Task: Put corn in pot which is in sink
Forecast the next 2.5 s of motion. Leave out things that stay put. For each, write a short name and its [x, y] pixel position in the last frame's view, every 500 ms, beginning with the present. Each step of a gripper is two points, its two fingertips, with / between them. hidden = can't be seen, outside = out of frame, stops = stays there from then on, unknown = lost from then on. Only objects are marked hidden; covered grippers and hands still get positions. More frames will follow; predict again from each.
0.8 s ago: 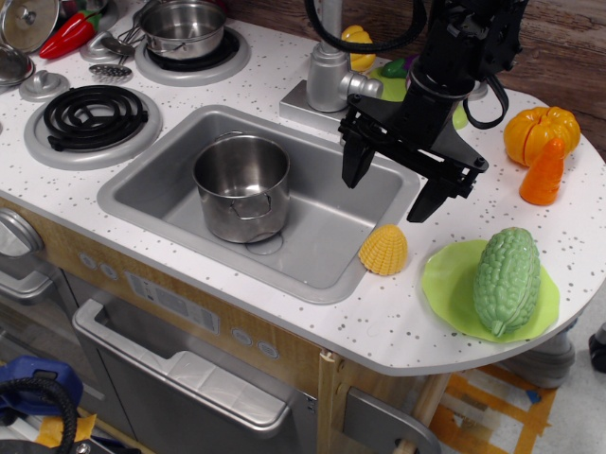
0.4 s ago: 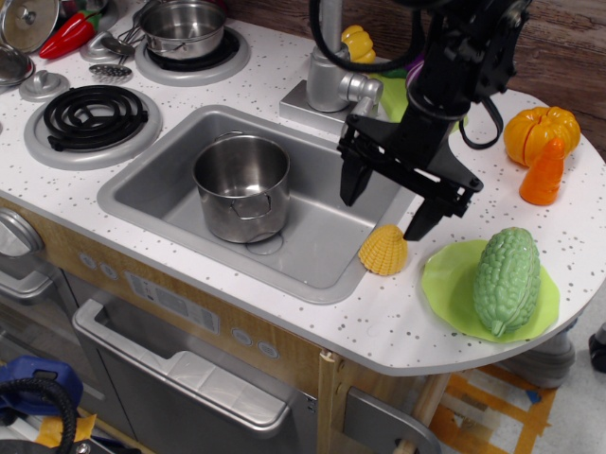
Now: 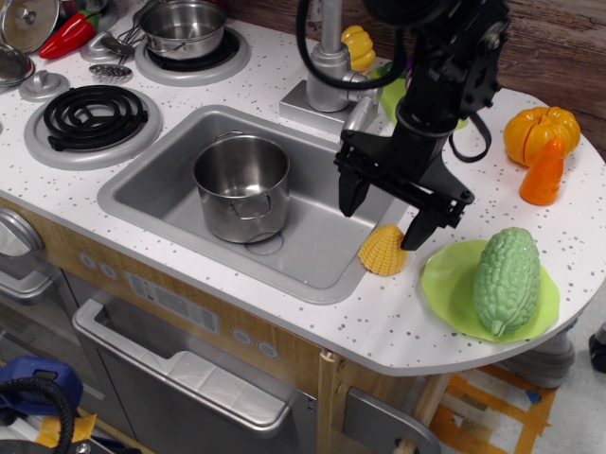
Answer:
yellow toy corn piece: [383, 251] [379, 248] [365, 237] [320, 198] [277, 154] [241, 140]
black robot gripper: [347, 215]/[408, 249] [343, 230]/[403, 260] [340, 227]/[388, 253] [303, 188]/[342, 215] [263, 145]/[294, 172] [230, 130]/[256, 159]

